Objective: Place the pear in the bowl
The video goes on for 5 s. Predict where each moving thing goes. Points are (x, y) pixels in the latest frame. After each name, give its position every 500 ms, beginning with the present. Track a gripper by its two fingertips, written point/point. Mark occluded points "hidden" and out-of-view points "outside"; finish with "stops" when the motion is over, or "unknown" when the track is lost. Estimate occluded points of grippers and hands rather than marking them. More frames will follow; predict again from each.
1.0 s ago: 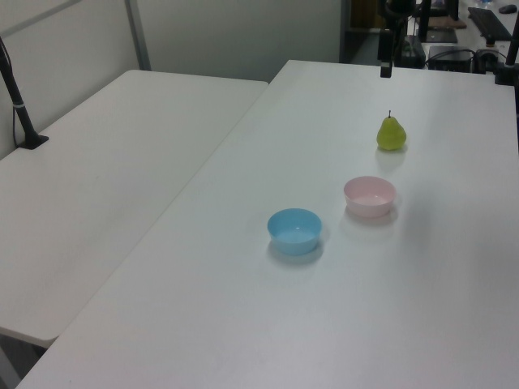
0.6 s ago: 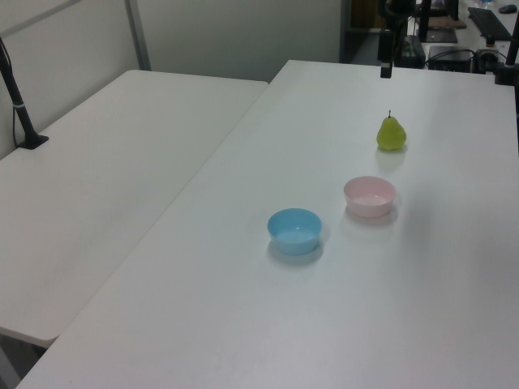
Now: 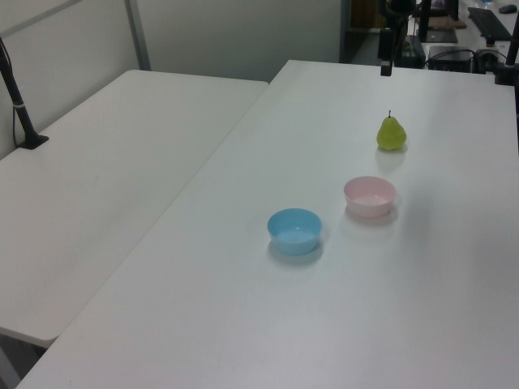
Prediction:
green pear: (391, 135) (391, 135) (391, 135) (391, 135) (391, 134) (391, 133) (390, 125) (389, 115) (375, 138) (369, 167) (363, 191)
gripper: (396, 60)/(386, 75) (399, 52)/(390, 67) (397, 60)/(392, 75) (397, 97)/(395, 113) (394, 118)/(393, 134) (394, 127)/(393, 138) (393, 118)/(392, 129) (393, 106)/(393, 117) (379, 129)/(377, 142) (372, 158)/(371, 173) (366, 184)/(365, 199)

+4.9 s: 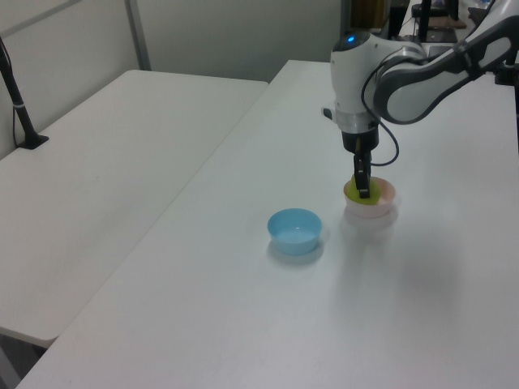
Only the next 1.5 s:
gripper: (366, 182)/(365, 197) (366, 180)/(364, 200) (376, 130)/(371, 152) (394, 61)/(384, 79)

